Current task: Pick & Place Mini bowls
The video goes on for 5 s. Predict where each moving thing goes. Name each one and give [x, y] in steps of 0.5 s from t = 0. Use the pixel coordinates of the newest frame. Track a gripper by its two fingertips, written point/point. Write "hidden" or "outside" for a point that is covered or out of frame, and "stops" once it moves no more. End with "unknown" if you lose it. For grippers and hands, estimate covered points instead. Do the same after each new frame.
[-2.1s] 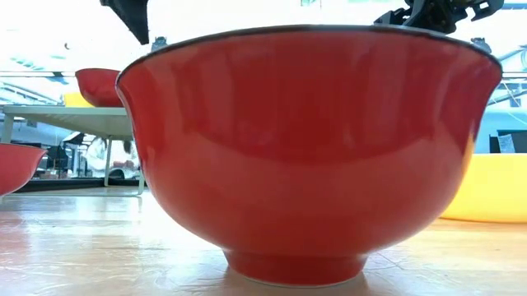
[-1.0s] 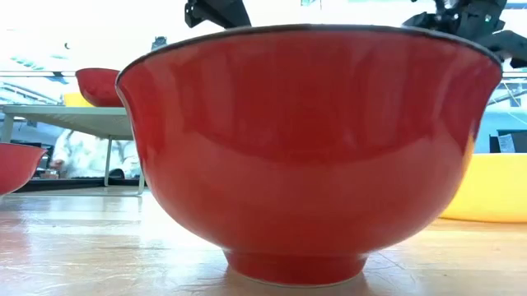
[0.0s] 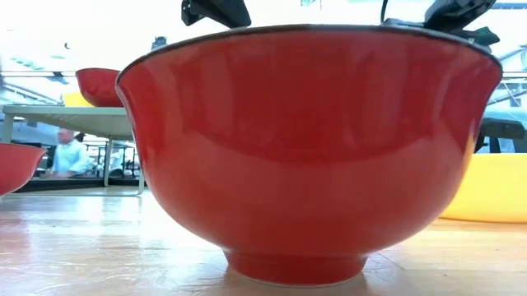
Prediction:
red mini bowl: hidden hidden hidden hidden [356, 2] hidden hidden hidden [299, 12] hidden hidden
robot's left gripper: [248, 31]/[250, 25] [248, 30]/[250, 25] [264, 17]/[264, 11] outside outside outside outside outside outside [260, 43]/[260, 42] [197, 73]/[197, 73]
robot's right gripper: [441, 188]/[426, 182] [428, 185]/[428, 185] [408, 139]/[408, 139] [400, 17]/[400, 17] outside outside outside outside outside outside/[356, 9] [356, 18]/[348, 22]

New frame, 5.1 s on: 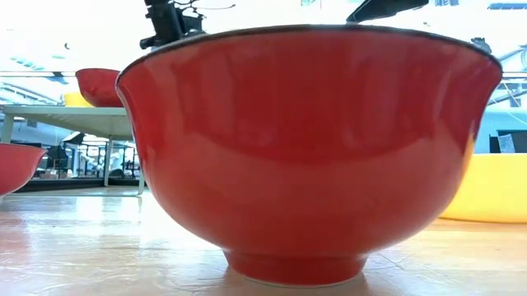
robot's left gripper: [187, 79]/[188, 79] [173, 88]/[173, 88] [167, 95]/[168, 95] [167, 106]/[167, 106] [165, 106]/[171, 107] [184, 83]/[194, 80] [225, 48]/[232, 39] [239, 11]/outside outside outside outside
robot's right gripper: [355, 18]/[349, 22] [355, 18]/[349, 22] [357, 20]/[350, 25] [360, 25]/[353, 30] [361, 26]/[354, 30] [381, 54]/[375, 59] [451, 116]/[454, 119] [468, 162]/[478, 157] [471, 190]/[481, 188] [473, 192]/[473, 192] [408, 135]/[408, 135]

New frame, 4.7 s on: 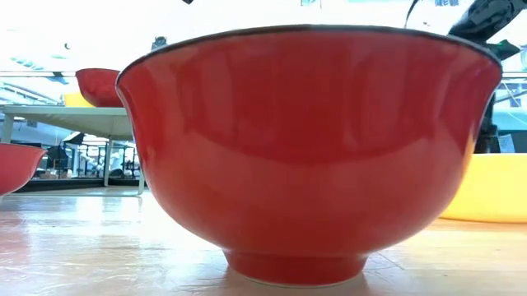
yellow mini bowl: hidden hidden [336, 41] [319, 13] [308, 2] [300, 5] [293, 8] [288, 10] [170, 60] [129, 66] [93, 72]
robot's left gripper: outside outside outside outside outside outside outside [282, 0]/outside [226, 48]/[226, 48] [156, 67]/[156, 67] [124, 74]/[124, 75]
robot's right gripper: [459, 186]/[459, 186] [379, 71]/[379, 71] [346, 17]/[346, 17] outside outside outside outside outside [374, 39]/[364, 46] [370, 56]/[359, 62] [370, 59]/[360, 64]

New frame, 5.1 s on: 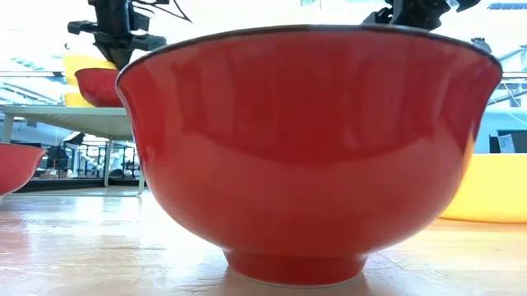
yellow mini bowl: [90, 73] [92, 83] [93, 91] [91, 98] stops
robot's left gripper: [123, 78]/[124, 78] [123, 96]/[123, 96] [129, 98]/[130, 98] [130, 85]/[141, 86] [192, 40]/[201, 30] [237, 16]/[237, 2] [310, 73]/[308, 70] [341, 150]/[339, 154] [323, 177]/[322, 180] [318, 159]/[318, 159] [247, 41]/[247, 41]
robot's right gripper: [370, 59]/[360, 64] [370, 59]/[360, 63] [370, 58]/[360, 63] [371, 57]/[361, 63] [413, 89]/[395, 96] [418, 92]/[401, 101] [453, 35]/[431, 54] [467, 39]/[443, 58] stops

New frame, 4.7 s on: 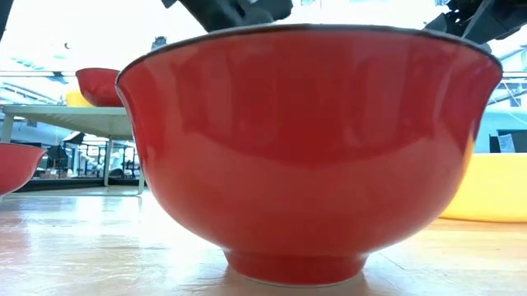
robot's left gripper: [297, 98]/[297, 98] [206, 46]/[207, 46] [163, 79]/[164, 79] [163, 99]/[164, 99] [163, 100]/[169, 101] [181, 78]/[190, 76] [211, 52]/[218, 46] [214, 42]/[220, 34] [214, 39]/[220, 32] [215, 33]/[219, 25] [222, 31]/[226, 22]
robot's right gripper: [466, 41]/[441, 58] [464, 40]/[439, 57] [460, 32]/[435, 51] [460, 32]/[436, 50] [461, 32]/[436, 50] [461, 33]/[436, 51] outside/[505, 108] outside outside outside outside

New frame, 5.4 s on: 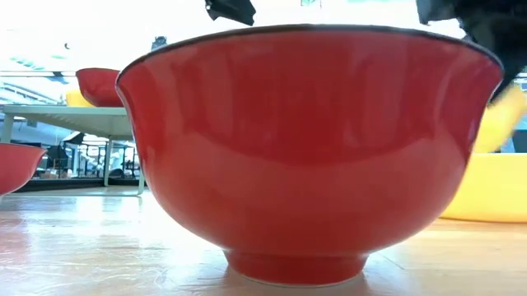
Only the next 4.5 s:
yellow mini bowl: [479, 118] [417, 64] [356, 11] hidden hidden hidden hidden hidden [288, 49] hidden
robot's left gripper: [256, 22]/[255, 12] [289, 3]/outside outside outside outside outside outside outside outside [268, 74]/[268, 74]
robot's right gripper: [490, 109]/[490, 109] outside outside outside outside outside outside outside outside outside/[352, 5]

